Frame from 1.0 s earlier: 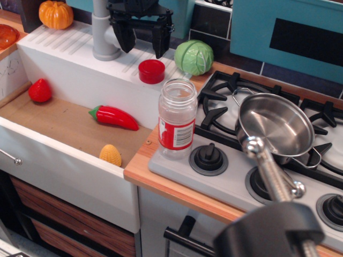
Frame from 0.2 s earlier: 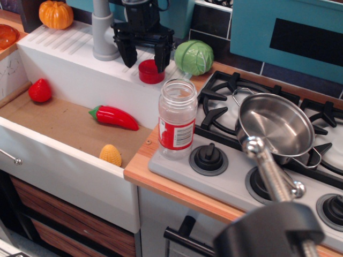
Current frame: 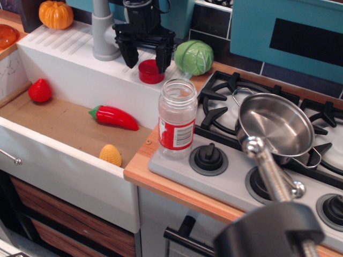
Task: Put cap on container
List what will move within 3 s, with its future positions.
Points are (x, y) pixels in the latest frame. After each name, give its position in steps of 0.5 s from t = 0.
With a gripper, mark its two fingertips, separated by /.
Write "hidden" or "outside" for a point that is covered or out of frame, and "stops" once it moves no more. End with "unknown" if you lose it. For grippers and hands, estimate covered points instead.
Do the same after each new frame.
red cap: (152, 71) (154, 71) (160, 67) (172, 57) (174, 63) (173, 72) (172, 81)
black robot gripper: (131, 67)/(162, 73) (137, 72)/(167, 78) (145, 70)/(176, 74) (156, 62)/(190, 64) (157, 68)/(192, 70) (155, 76)/(192, 81) (153, 85)/(192, 91)

